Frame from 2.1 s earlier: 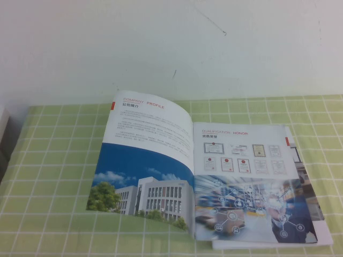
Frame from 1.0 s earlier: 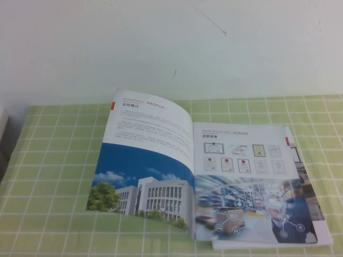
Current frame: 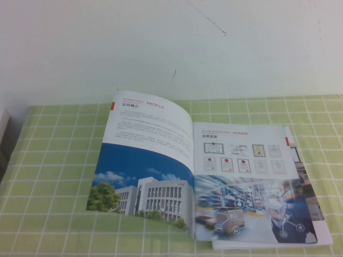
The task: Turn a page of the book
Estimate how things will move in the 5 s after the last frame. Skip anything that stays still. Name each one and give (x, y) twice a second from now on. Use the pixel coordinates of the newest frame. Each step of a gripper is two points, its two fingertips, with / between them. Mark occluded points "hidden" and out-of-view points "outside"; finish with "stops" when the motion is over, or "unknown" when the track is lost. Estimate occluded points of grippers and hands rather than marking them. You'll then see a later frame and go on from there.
open illustrated book: (197, 172) (197, 172) (197, 172) (197, 172) (197, 172) (197, 172) (197, 173) (197, 178) (197, 184) stops
left gripper: outside outside outside (29, 201)/(27, 207) (72, 142)/(69, 153) (182, 164)/(178, 171) (216, 157)/(210, 167) (200, 165)/(195, 175) (197, 179)/(193, 188) (197, 183)/(193, 192) (197, 183)/(193, 191)
right gripper: outside outside outside outside outside outside (335, 190)/(338, 202) (324, 193)/(327, 205) (313, 193)/(317, 205) (306, 189)/(310, 200) (304, 200)/(309, 210)

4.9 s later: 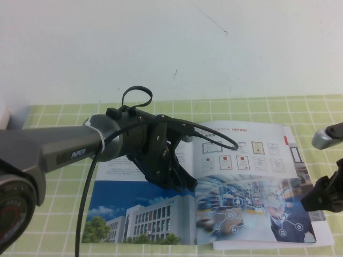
open illustrated book: (196, 184) (196, 184) (196, 184) (196, 184) (196, 184) (196, 184) (193, 181) (196, 178) (197, 176) (197, 173) (193, 170)
left gripper: (197, 183)/(193, 191) (197, 183)/(193, 191) (197, 183)/(193, 191) (197, 183)/(193, 191) (197, 182)/(193, 191) (197, 182)/(193, 191) (197, 181)/(193, 190) (197, 181)/(193, 190) (197, 181)/(193, 190) (197, 182)/(193, 190) (191, 170)/(186, 179)
right gripper: (301, 200)/(306, 210) (316, 200)/(323, 210) (299, 201)/(305, 210) (289, 200)/(293, 210) (289, 199)/(293, 208) (289, 199)/(293, 208) (278, 200)/(281, 208) (272, 194)/(274, 203) (260, 182)/(262, 192) (249, 172)/(251, 183) (245, 166)/(247, 176)

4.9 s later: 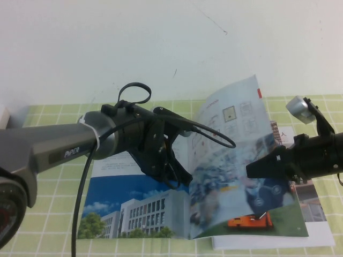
open illustrated book: (193, 170) (193, 168) (195, 168) (193, 161) (193, 163) (193, 164) (194, 165) (196, 167) (196, 168) stops
left gripper: (192, 177)/(188, 186) (184, 141)/(178, 150) (214, 141)/(205, 152) (231, 161)/(242, 160) (244, 184)/(253, 183) (253, 177)/(263, 177) (253, 172)/(264, 172) (248, 173)/(259, 173) (242, 171)/(252, 171) (233, 167)/(244, 167) (228, 165)/(239, 165)
right gripper: (246, 167)/(248, 177) (242, 162)/(243, 173) (225, 154)/(227, 166) (225, 142)/(227, 155) (227, 143)/(229, 155) (227, 144)/(230, 156) (226, 145)/(229, 157) (224, 147)/(227, 159) (221, 141)/(223, 153) (241, 118)/(242, 131) (260, 122)/(261, 132)

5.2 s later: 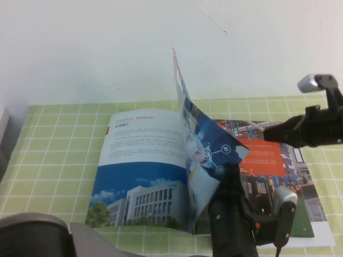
open illustrated book: (197, 170) (197, 171) (197, 172) (198, 173) (197, 176) (195, 178) (196, 177) stops
left gripper: (227, 164)/(237, 164) (202, 164)/(212, 162) (177, 164)/(186, 160) (144, 184)/(152, 176) (141, 189)/(147, 182) (141, 200)/(146, 193) (109, 177)/(115, 168) (76, 154)/(84, 142) (74, 161)/(82, 160) (83, 192)/(89, 204) (63, 225)/(69, 234)
right gripper: (264, 131)/(265, 140) (263, 143)/(264, 152) (262, 155)/(263, 164) (262, 157)/(263, 166) (261, 158)/(262, 166) (260, 158)/(262, 167) (268, 134)/(268, 145) (276, 109)/(274, 122) (306, 112)/(302, 128) outside outside

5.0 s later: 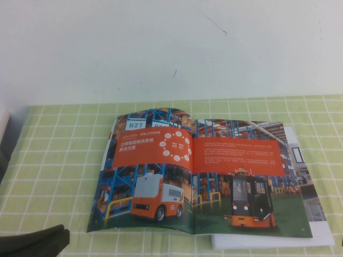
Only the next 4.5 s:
left gripper: (63, 225)/(69, 234) (61, 224)/(68, 233) (61, 224)/(68, 233) (62, 225)/(69, 234) (62, 225)/(69, 235) (62, 225)/(69, 235) (56, 240)/(63, 248) (1, 233)/(3, 240) outside outside

